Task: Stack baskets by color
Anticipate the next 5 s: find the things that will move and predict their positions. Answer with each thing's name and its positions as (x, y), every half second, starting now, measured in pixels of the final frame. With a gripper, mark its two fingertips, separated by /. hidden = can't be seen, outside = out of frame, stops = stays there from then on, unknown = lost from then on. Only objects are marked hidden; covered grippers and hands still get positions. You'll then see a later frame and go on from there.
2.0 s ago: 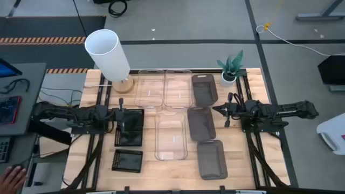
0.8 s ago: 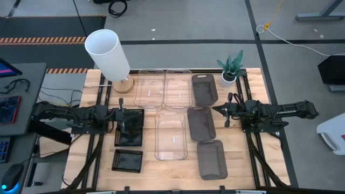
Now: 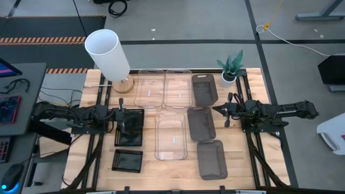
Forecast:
robot's left gripper: (137, 114)/(137, 115) (137, 114)/(137, 115) (137, 113)/(137, 115) (137, 113)/(137, 115) (137, 112)/(137, 113) (136, 108)/(136, 109) (123, 97)/(123, 98) (111, 92)/(111, 92) (122, 94)/(122, 94) (127, 96)/(126, 96) (129, 98)/(129, 98)
robot's right gripper: (212, 108)/(212, 107) (212, 108)/(212, 107) (212, 108)/(212, 107) (216, 95)/(216, 95) (218, 93)/(218, 93) (222, 88)/(222, 88) (210, 87)/(210, 87) (197, 89)/(197, 89) (191, 115)/(191, 115) (185, 120)/(185, 120) (182, 128)/(182, 126)

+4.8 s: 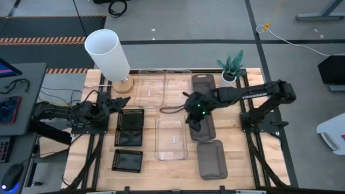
robot's left gripper: (129, 98)/(128, 98) (130, 99)/(129, 99) (130, 98)/(130, 98) (131, 98)/(130, 98) (134, 105)/(134, 105) stops
robot's right gripper: (185, 124)/(186, 123) (175, 135)/(176, 130) (175, 146)/(174, 139) (174, 158)/(173, 150) (165, 159)/(165, 151) (164, 168)/(163, 161) (166, 171)/(164, 159) (167, 168)/(166, 158) (170, 163)/(170, 156) (174, 162)/(174, 161) (174, 163)/(174, 162)

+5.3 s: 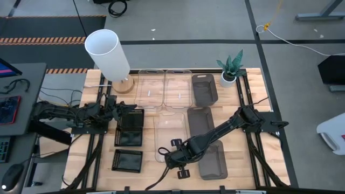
clear plastic basket: (171, 137) (170, 118) (172, 106) (176, 96) (179, 86) (181, 89) stops
robot's right gripper: (174, 164)/(174, 163) (173, 148)/(172, 147) (174, 114)/(174, 113) (176, 95)/(176, 94) (179, 106)/(179, 105) (180, 108)/(180, 106) (179, 110)/(179, 106) (181, 112)/(181, 106) (177, 108)/(178, 99) (172, 115)/(172, 107) (158, 111)/(157, 103)

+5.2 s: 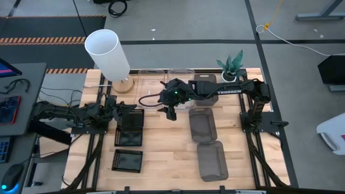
robot's right gripper: (158, 111)/(157, 103) (157, 114)/(157, 106) (157, 113)/(157, 105) (158, 114)/(158, 107) (156, 107)/(157, 99) (145, 112)/(145, 104) (149, 112)/(148, 105) (150, 111)/(151, 105) (151, 108)/(152, 104) (152, 106)/(152, 106) (151, 99)/(151, 99)

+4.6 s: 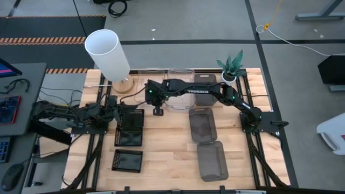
clear plastic basket: (150, 87) (149, 81) (158, 70) (174, 79) (183, 86) (184, 88) stops
robot's right gripper: (152, 105)/(152, 104) (152, 97)/(152, 97) (160, 88)/(160, 88) (178, 96)/(178, 96) (186, 101)/(186, 101) (186, 107)/(186, 105) (186, 110)/(186, 106) (186, 114)/(188, 108) (190, 114)/(192, 106) (202, 109)/(204, 101) (202, 124)/(202, 117)

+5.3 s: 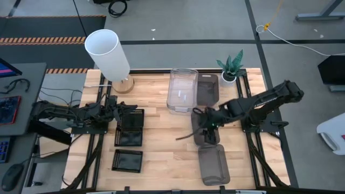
robot's right gripper: (200, 134)/(200, 127) (202, 161)/(201, 153) (210, 187)/(208, 179) (215, 189)/(213, 181) (218, 186)/(216, 179) (218, 185)/(216, 178) (217, 184)/(216, 177) (217, 183)/(216, 178) (218, 182)/(217, 181) (218, 185)/(218, 185) (214, 177)/(214, 177)

